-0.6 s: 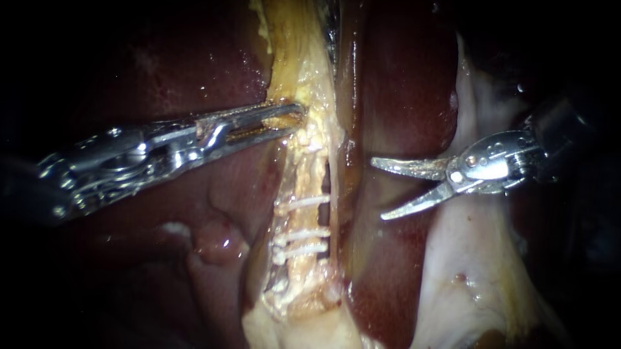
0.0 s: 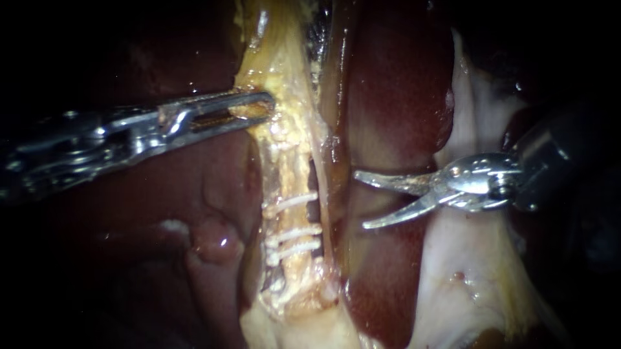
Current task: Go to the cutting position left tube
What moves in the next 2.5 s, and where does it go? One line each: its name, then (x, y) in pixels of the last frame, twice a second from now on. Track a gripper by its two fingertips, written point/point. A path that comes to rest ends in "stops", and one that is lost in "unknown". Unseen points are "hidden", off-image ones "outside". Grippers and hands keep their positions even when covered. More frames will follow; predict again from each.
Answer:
yellowish gallbladder neck with clipped tube: (286, 153) (273, 151) (271, 152) stops
left gripper: (271, 97)/(269, 112) (256, 83)/(253, 97) (253, 86)/(250, 99) (250, 88)/(247, 101) (250, 84)/(247, 98) (250, 81)/(247, 95)
right gripper: (354, 174)/(363, 226) (300, 194)/(312, 236) (294, 203)/(300, 242) (289, 212)/(288, 248) (277, 219)/(265, 252) (267, 225)/(246, 256)

